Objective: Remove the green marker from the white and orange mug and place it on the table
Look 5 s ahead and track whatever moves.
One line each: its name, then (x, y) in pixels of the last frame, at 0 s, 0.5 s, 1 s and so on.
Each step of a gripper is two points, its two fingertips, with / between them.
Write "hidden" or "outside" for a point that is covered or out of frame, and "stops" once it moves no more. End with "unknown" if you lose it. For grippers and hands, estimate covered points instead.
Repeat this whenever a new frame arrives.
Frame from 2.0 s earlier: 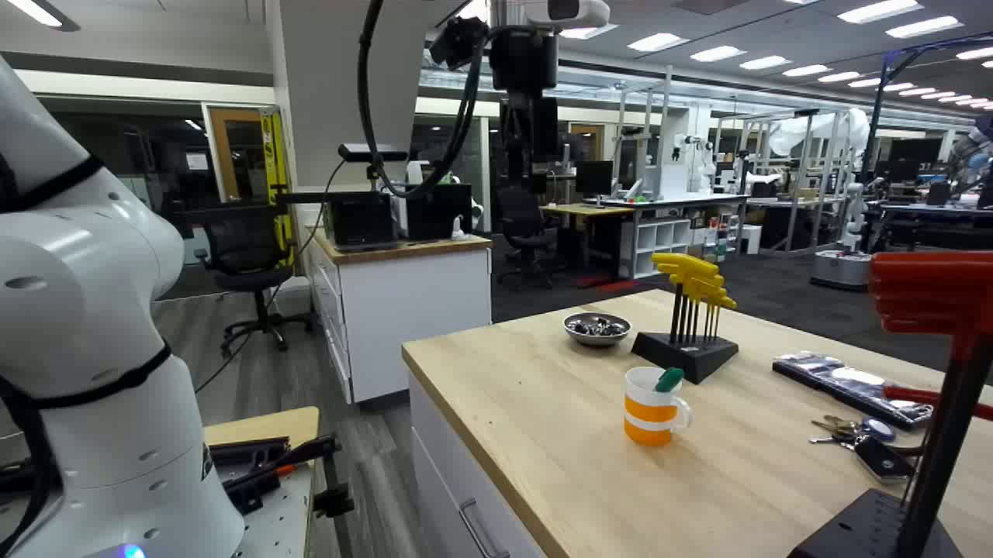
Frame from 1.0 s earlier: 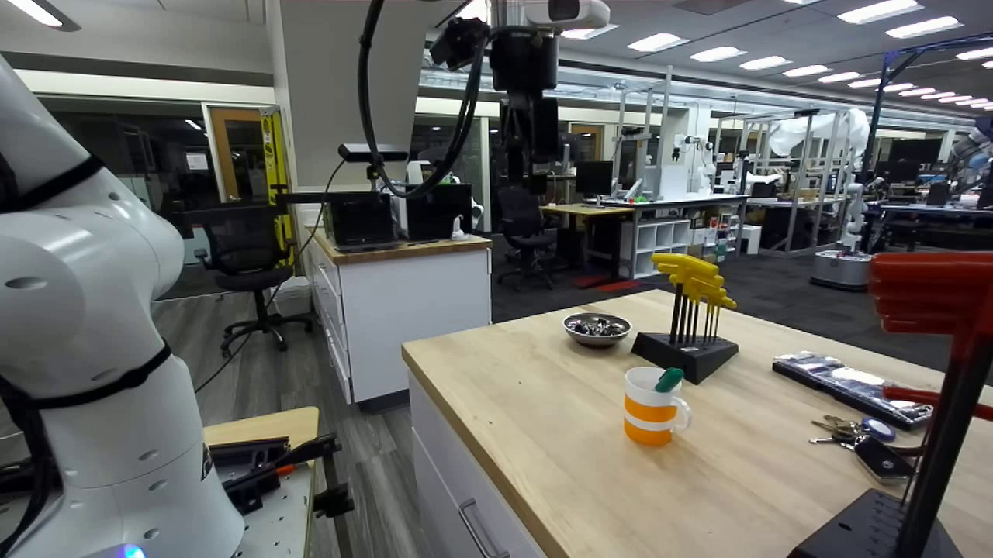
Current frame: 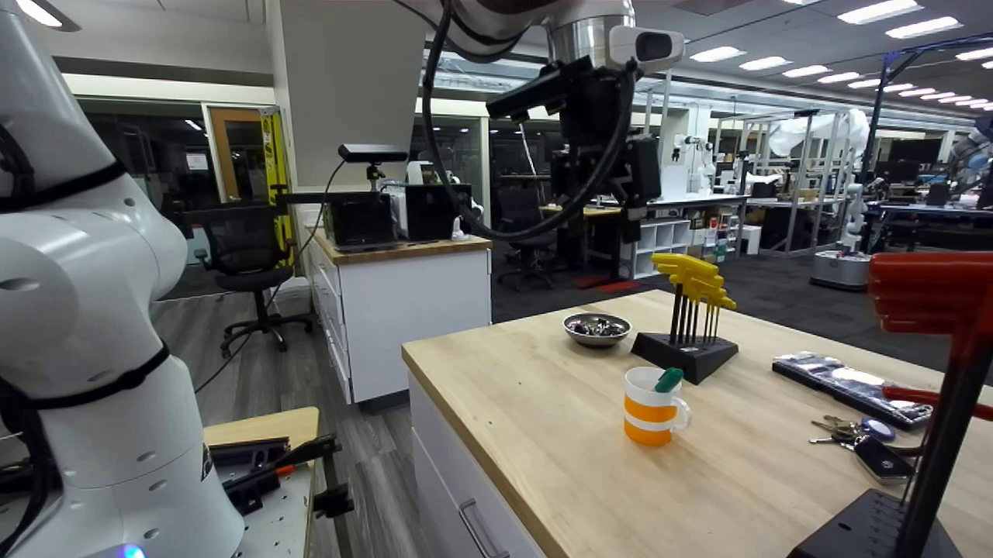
gripper: (631, 242)/(580, 235) (670, 253)/(606, 248) (671, 253)/(606, 248) (674, 262)/(604, 258) (693, 275)/(617, 273) (701, 303)/(625, 299) (703, 323)/(628, 318) (707, 344)/(631, 337) (706, 362)/(631, 354) (707, 371)/(634, 366) (706, 380)/(636, 377)

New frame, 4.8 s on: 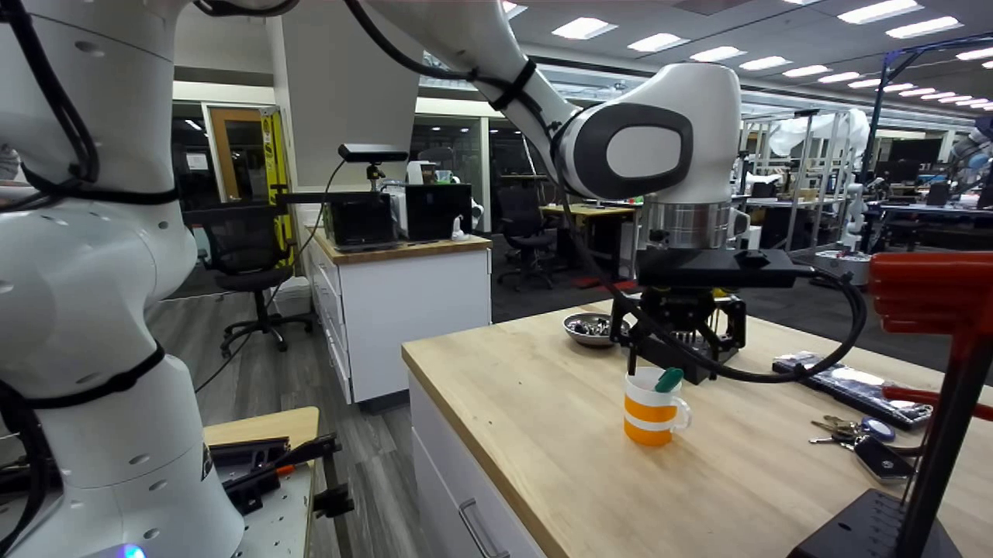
green marker: (658, 398) (661, 398) (663, 397) (665, 391) (663, 362) (661, 333) (648, 321) (628, 325) (607, 329) (613, 342) (615, 361)
gripper: (707, 377)/(635, 373) (697, 385)/(645, 384) (684, 387)/(665, 388) (690, 387)/(672, 387) (697, 374)/(678, 375) (686, 335)/(666, 335) (659, 293)/(639, 291) (625, 294)/(608, 291) (607, 318)/(593, 312) (616, 338)/(604, 332) (614, 359)/(602, 354)

